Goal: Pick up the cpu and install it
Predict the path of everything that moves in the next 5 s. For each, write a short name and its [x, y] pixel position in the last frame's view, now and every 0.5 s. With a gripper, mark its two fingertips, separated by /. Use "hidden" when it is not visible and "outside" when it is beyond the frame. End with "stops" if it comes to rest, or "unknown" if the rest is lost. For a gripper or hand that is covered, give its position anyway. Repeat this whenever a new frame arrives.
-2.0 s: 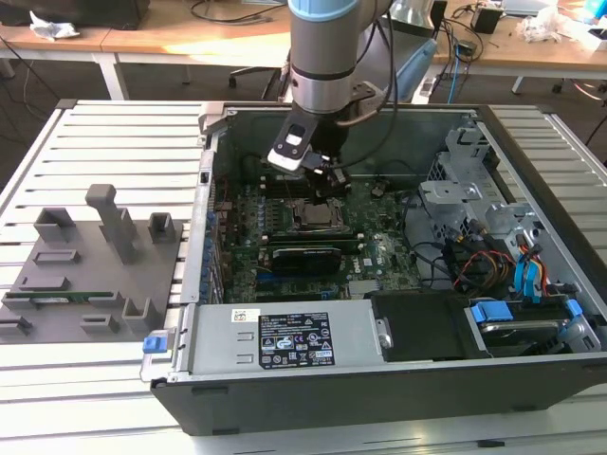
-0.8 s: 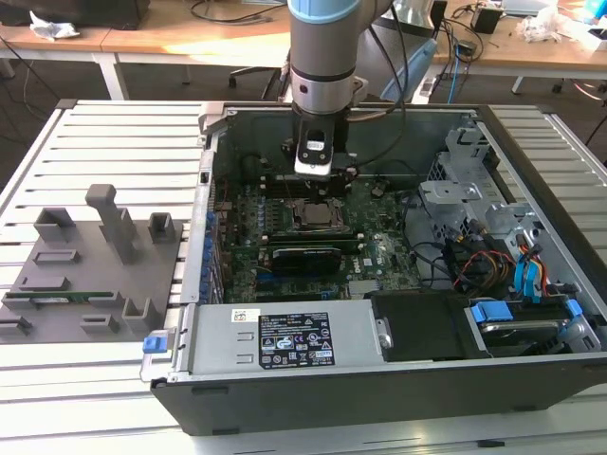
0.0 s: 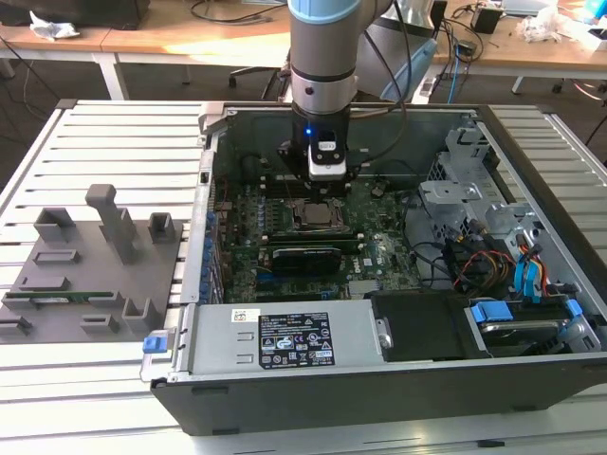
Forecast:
gripper: [317, 201]/[317, 201] [317, 201]/[316, 201] [317, 201]/[316, 200] [316, 200]/[316, 200] [316, 201]/[316, 201] [316, 205]/[316, 205] [316, 207]/[315, 207] [311, 209]/[311, 209] [303, 213]/[303, 213] stops

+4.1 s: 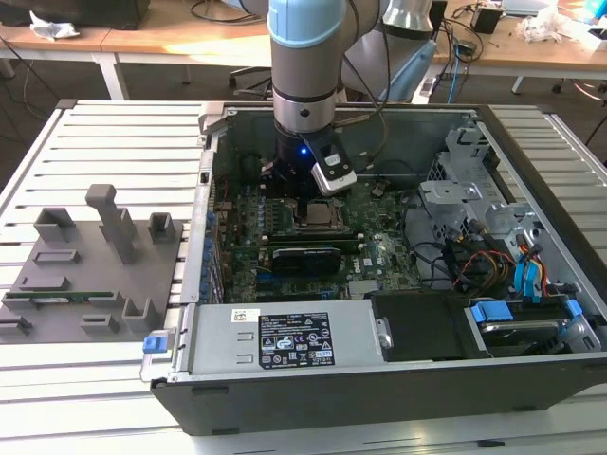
gripper: [302, 213]/[302, 213] [302, 213]/[302, 213] [302, 215]/[302, 215] [301, 216]/[301, 216] [300, 216]/[300, 216] [299, 216]/[298, 216] [298, 216]/[298, 216] [298, 215]/[298, 215] [298, 210]/[298, 210] [305, 209]/[305, 209] [320, 209]/[319, 209]

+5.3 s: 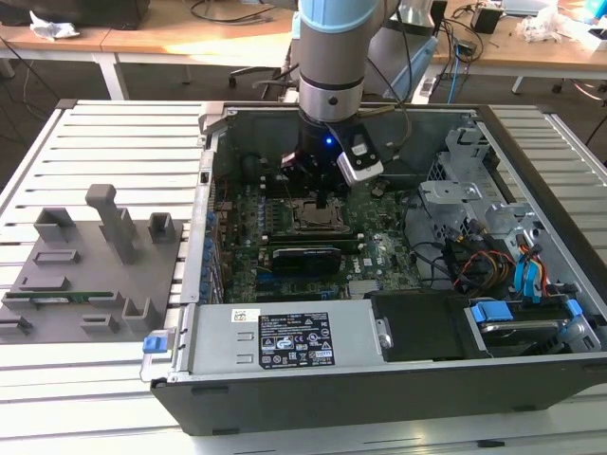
gripper: [321, 207]/[320, 207] [321, 202]/[321, 202] [321, 201]/[321, 201] [321, 201]/[321, 201] [320, 201]/[320, 201] [311, 201]/[310, 201] [301, 201]/[300, 201] [296, 201]/[296, 201] [296, 199]/[296, 199] [297, 192]/[296, 192] [297, 184]/[297, 184]

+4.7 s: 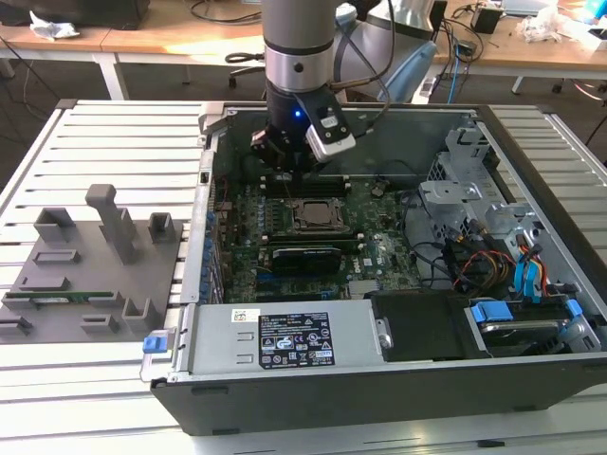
gripper: [297, 189]/[297, 189] [297, 182]/[297, 182] [297, 182]/[296, 182] [287, 182]/[287, 182] [279, 183]/[279, 183] [274, 179]/[274, 179] [273, 176]/[272, 176] [272, 174]/[271, 174] [271, 172]/[270, 172] [274, 174]/[273, 174] [284, 175]/[284, 175]

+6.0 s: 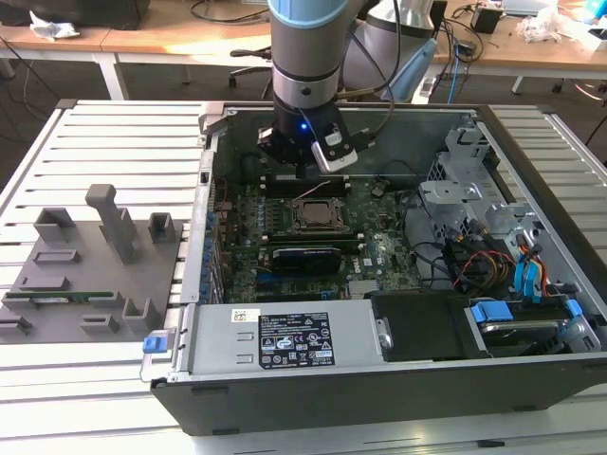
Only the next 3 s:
gripper: [300, 176]/[300, 176] [301, 178]/[301, 178] [306, 181]/[305, 181] [309, 183]/[308, 183] [309, 184]/[308, 184] stops

